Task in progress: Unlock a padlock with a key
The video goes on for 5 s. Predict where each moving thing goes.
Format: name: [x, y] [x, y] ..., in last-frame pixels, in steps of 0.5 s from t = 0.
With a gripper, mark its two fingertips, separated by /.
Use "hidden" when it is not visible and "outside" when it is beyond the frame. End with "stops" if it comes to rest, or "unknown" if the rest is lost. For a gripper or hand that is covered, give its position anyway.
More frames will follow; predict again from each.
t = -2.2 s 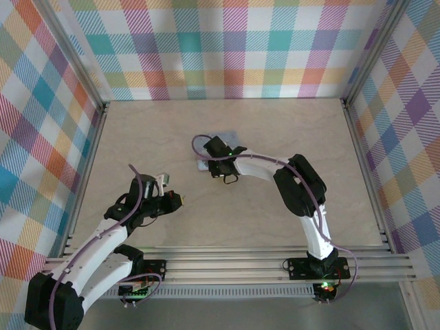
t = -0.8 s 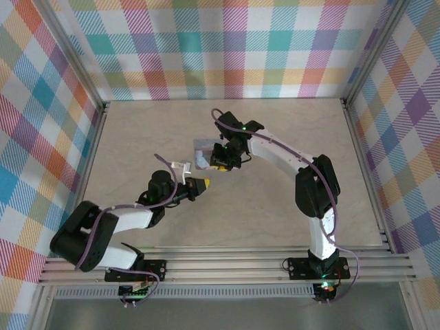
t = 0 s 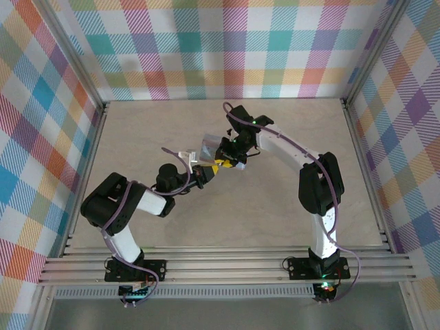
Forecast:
small blue padlock: [220, 163] [223, 161] [223, 160] [224, 160] [224, 160] [226, 160] [227, 160] [228, 165] [227, 176] [225, 180] [225, 180]
small metal key: [218, 166] [219, 166] [220, 164] [221, 163] [221, 163] [223, 163] [225, 163] [226, 167] [225, 178] [224, 183] [224, 184]
robot's left gripper: [217, 166]/[217, 166] [218, 167]/[218, 167] [218, 164]/[218, 164] [219, 163]/[219, 163] [219, 163]/[219, 163] [222, 161]/[222, 161] [226, 162]/[226, 162] [225, 170]/[225, 170] [224, 181]/[224, 181] stops
robot's right gripper: [219, 160]/[223, 162] [222, 157]/[226, 159] [222, 157]/[226, 159] [223, 156]/[227, 158] [223, 158]/[227, 160] [225, 156]/[229, 158] [227, 158]/[231, 160] [226, 166]/[230, 168] [224, 176]/[228, 177] stops

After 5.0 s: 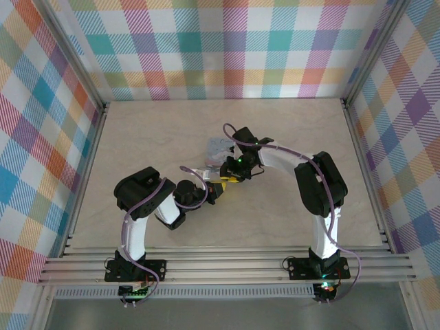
light blue tin box: [228, 157] [228, 157] [228, 161] [225, 162] [224, 164] [221, 164] [222, 163] [222, 164] [223, 166] stops
small blue padlock: [225, 180] [225, 179] [225, 182] [221, 185] [221, 186] [221, 185] [222, 184] [221, 183] [219, 185] stops
small metal key: [224, 184] [223, 184] [223, 186] [219, 188] [219, 190] [220, 188] [219, 187] [219, 187] [218, 190] stops
robot's left gripper: [225, 183]/[225, 183] [224, 183]/[224, 183] [223, 186]/[223, 186] [219, 187]/[219, 187] [219, 188]/[219, 188] [220, 187]/[220, 187] [220, 186]/[220, 186] [220, 187]/[220, 187] [219, 189]/[219, 189] stops
robot's right gripper: [223, 177]/[229, 178] [220, 174]/[229, 178] [226, 175]/[235, 181] [224, 181]/[234, 187] [223, 180]/[232, 187] [220, 176]/[229, 184] [226, 169]/[236, 175] [230, 181]/[239, 188] [225, 183]/[233, 190] [224, 182]/[231, 190] [220, 181]/[227, 189]

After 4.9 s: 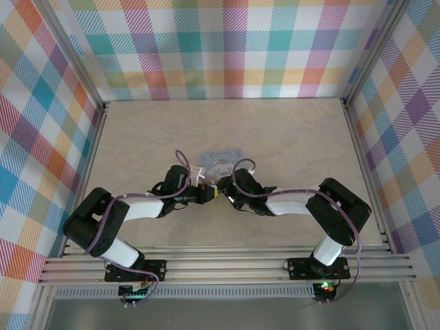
light blue tin box: [223, 168] [222, 167] [221, 167] [220, 167] [218, 167] [214, 166] stops
robot's right gripper: [221, 182]/[227, 190] [219, 180]/[224, 186] [221, 182]/[223, 186] [223, 183]/[225, 187] [224, 182]/[226, 186] [218, 181]/[220, 185] stops

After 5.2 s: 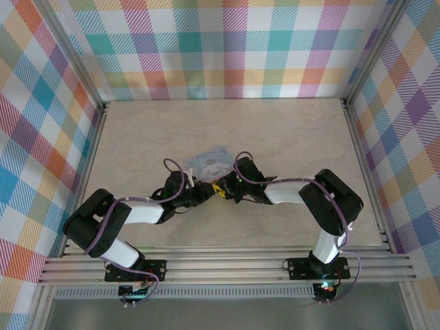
light blue tin box: [212, 168] [211, 168] [210, 168] [209, 168] [206, 169] [207, 168] [209, 170] [212, 171] [215, 172] [217, 172] [220, 171]
small blue padlock: [214, 188] [214, 189] [213, 189] [212, 190] hidden [212, 191] [219, 193] [222, 193] [225, 192] stops
small metal key: [214, 192] [214, 193] [213, 194] [212, 195] hidden [213, 195] [221, 199] [225, 199] [228, 197] stops
robot's left gripper: [214, 190]/[216, 189] [216, 187]/[216, 187] [214, 188]/[214, 188] [212, 189]/[212, 189] [210, 190]/[216, 193] [204, 188]/[209, 188] [205, 186]/[209, 186] [204, 184]/[207, 183] [204, 184]/[208, 183] [202, 183]/[205, 182] [195, 184]/[199, 183]
robot's right gripper: [217, 183]/[219, 187] [218, 182]/[220, 185] [214, 182]/[217, 186] [212, 184]/[215, 187] [211, 185]/[214, 188] [212, 186]/[216, 187] [217, 189]/[221, 189] [225, 190]/[228, 190] [225, 192]/[228, 191] [226, 192]/[228, 192] [226, 187]/[228, 188]

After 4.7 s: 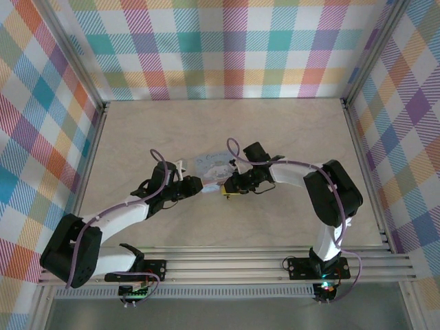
light blue tin box: [217, 172] [222, 170] [228, 171] [230, 169] [232, 168] [234, 166] [236, 165] [238, 163] [241, 161] [243, 159] [245, 157]
small blue padlock: [225, 192] [229, 190] [236, 188] [239, 185] [242, 183] [244, 181] [246, 180] [249, 179] [252, 176] [255, 174] [259, 172]
small metal key: [228, 197] [229, 195] [235, 191] [238, 189] [240, 186] [243, 185] [245, 185] [247, 184] [250, 181] [253, 178] [257, 176]
robot's left gripper: [199, 183]/[202, 182] [195, 183]/[198, 182] [192, 187]/[196, 185] [190, 190]/[194, 189] [186, 191]/[190, 190] [184, 193]/[188, 192] [184, 191]/[189, 190] [186, 189]/[190, 188] [189, 185]/[193, 184] [189, 185]/[193, 184] [190, 180]/[195, 180]
robot's right gripper: [225, 190]/[228, 190] [229, 185]/[232, 187] [237, 181]/[240, 184] [240, 182]/[243, 185] [241, 180]/[243, 183] [248, 178]/[250, 181] [247, 178]/[249, 180] [252, 173]/[254, 175] [253, 171]/[255, 174] [260, 166]/[262, 168] [261, 165]/[262, 167]

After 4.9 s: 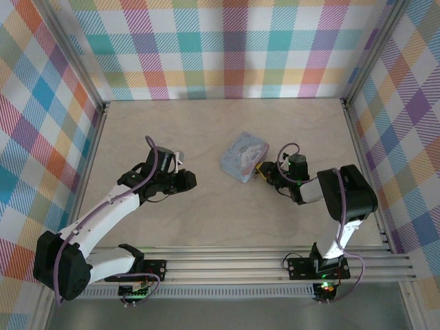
small blue padlock: [258, 172] [262, 172] [266, 172] [271, 173] [284, 169] [295, 164] [299, 165] [300, 165] [300, 165] hidden hidden
small metal key: [256, 176] [260, 176] [264, 176] [269, 178] [282, 173] [293, 169] [296, 169] [295, 170] hidden hidden hidden
robot's left gripper: [190, 181]/[195, 180] [192, 178]/[196, 178] [195, 175]/[199, 174] [194, 175]/[199, 174] [197, 163]/[203, 163] [202, 157]/[208, 157] [202, 140]/[214, 143] [163, 126]/[187, 131] [146, 142]/[169, 144] [146, 161]/[169, 164] [144, 161]/[167, 162]
robot's right gripper: [261, 165]/[263, 167] [263, 166]/[265, 168] [268, 165]/[270, 167] [273, 168]/[275, 170] [287, 163]/[290, 165] [299, 158]/[303, 158] [298, 154]/[312, 154] [298, 144]/[324, 144] [298, 169]/[322, 169] [293, 164]/[316, 163] [294, 157]/[318, 157]

